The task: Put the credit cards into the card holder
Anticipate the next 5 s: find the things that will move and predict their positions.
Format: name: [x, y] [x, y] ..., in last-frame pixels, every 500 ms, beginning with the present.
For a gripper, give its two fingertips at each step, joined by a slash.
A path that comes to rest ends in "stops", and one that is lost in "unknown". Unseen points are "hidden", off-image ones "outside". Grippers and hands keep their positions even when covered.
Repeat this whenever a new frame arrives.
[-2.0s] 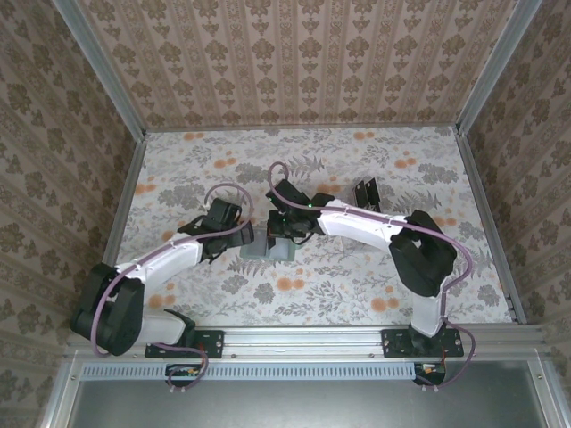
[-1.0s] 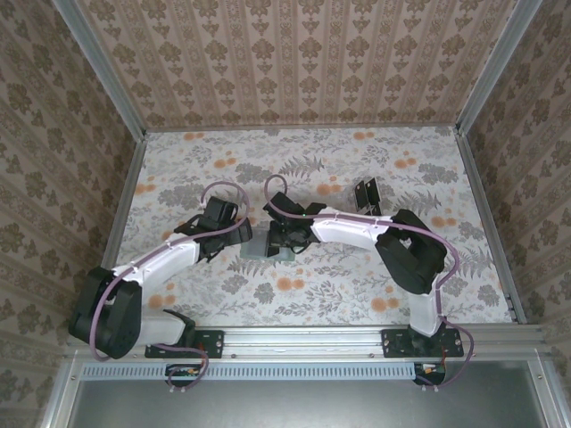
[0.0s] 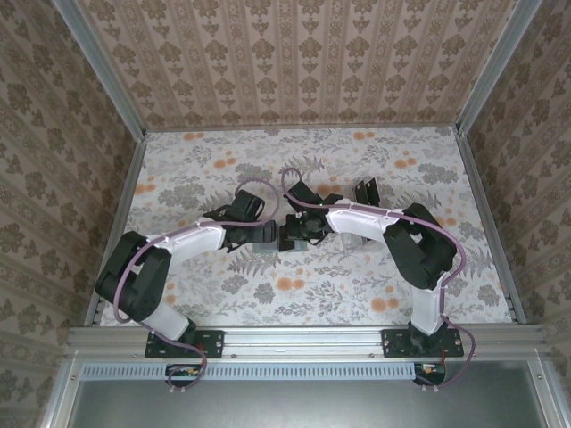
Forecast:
black credit card: [286, 238] [288, 234] [290, 230] [288, 227] [283, 225] [282, 226] [283, 227] [282, 230] [283, 235] [278, 235] [274, 235]
robot's right gripper: [293, 235]/[294, 235] [297, 237]/[297, 237] [296, 230]/[296, 230] [289, 219]/[289, 219] [288, 222]/[288, 222] [290, 224]/[290, 224] [289, 225]/[290, 226] [288, 229]/[289, 229] [289, 233]/[290, 233] [286, 233]/[287, 233] [279, 234]/[280, 234]

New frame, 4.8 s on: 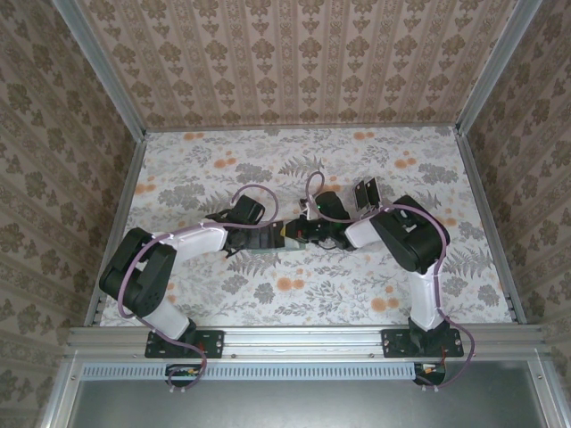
black credit card: [276, 235] [273, 235] [272, 235] [272, 235] [270, 235] [266, 235] [262, 235] stops
robot's left gripper: [232, 238]/[262, 239] [221, 237]/[251, 235] [216, 241]/[247, 238] [215, 243]/[246, 240] [216, 244]/[246, 241] [216, 244]/[246, 241] [210, 244]/[241, 241] [206, 244]/[236, 240] [209, 244]/[239, 241] [210, 244]/[240, 241] [210, 240]/[241, 235]
robot's right gripper: [282, 233]/[282, 234] [275, 231]/[281, 233] [280, 227]/[290, 229] [287, 233]/[287, 233] [279, 235]/[280, 235] [275, 236]/[276, 236] [271, 235]/[271, 235] [272, 229]/[273, 229] [273, 233]/[274, 233] [266, 233]/[267, 233] [277, 229]/[277, 229]

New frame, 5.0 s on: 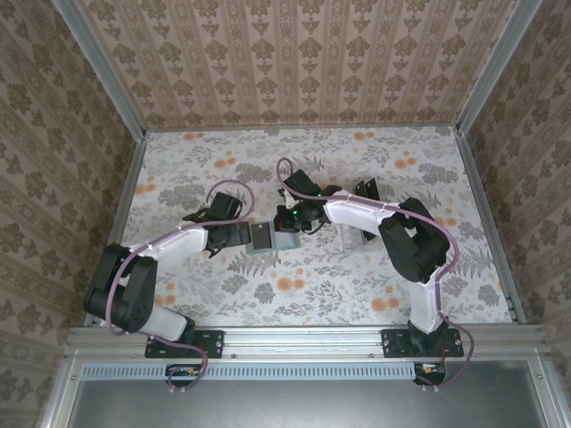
green card holder: [273, 235] [273, 235] [273, 235] [273, 234] [274, 233] [275, 232] [279, 232] [285, 231] stops
robot's left gripper: [211, 239]/[241, 235] [223, 230]/[251, 224] [241, 225]/[265, 218] [247, 226]/[271, 219] [252, 221]/[273, 213] [252, 221]/[273, 213] [252, 221]/[273, 213] [283, 208]/[304, 203] [286, 218]/[308, 211] [285, 215]/[308, 208] [253, 213]/[281, 210]
robot's right gripper: [277, 228]/[278, 228] [293, 235]/[293, 235] [291, 235]/[292, 235] [291, 235]/[291, 235] [292, 230]/[297, 231] [300, 215]/[313, 217] [309, 224]/[310, 224] [311, 224]/[312, 224] [311, 227]/[312, 228] stops

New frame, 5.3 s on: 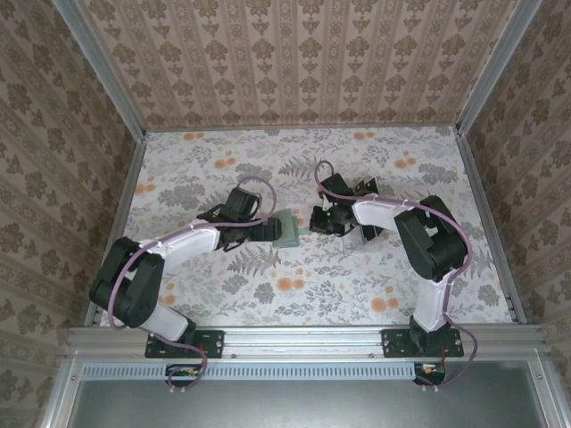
robot's left gripper: [247, 229]/[275, 229] [245, 214]/[273, 217] [247, 216]/[274, 219] stops
robot's right gripper: [312, 229]/[313, 229] [312, 229]/[313, 230] [312, 229]/[313, 230] [312, 229]/[312, 229] [309, 223]/[315, 224] [309, 222]/[314, 223] [313, 224]/[313, 224] [306, 219]/[307, 219] [293, 218]/[293, 218] [287, 221]/[288, 221] [285, 224]/[286, 224]

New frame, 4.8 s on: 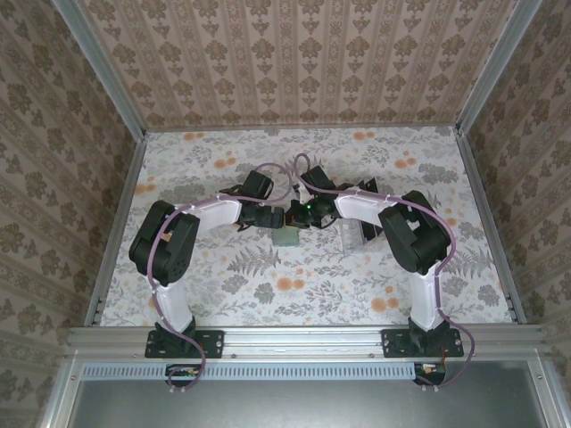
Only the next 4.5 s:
robot's left gripper: [249, 218]/[277, 221] [249, 218]/[277, 221] [249, 218]/[277, 221] [249, 218]/[277, 221] [246, 216]/[274, 218] [216, 179]/[245, 173] [156, 194]/[191, 189] [163, 216]/[195, 214] [172, 202]/[203, 202] [173, 202]/[204, 202]
robot's right gripper: [286, 224]/[286, 224] [286, 224]/[286, 224] [287, 225]/[288, 225] [288, 225]/[288, 226] [283, 221]/[288, 223] [276, 189]/[295, 194] [369, 169]/[401, 177] [405, 203]/[438, 211] [389, 198]/[419, 201] [382, 199]/[413, 199]

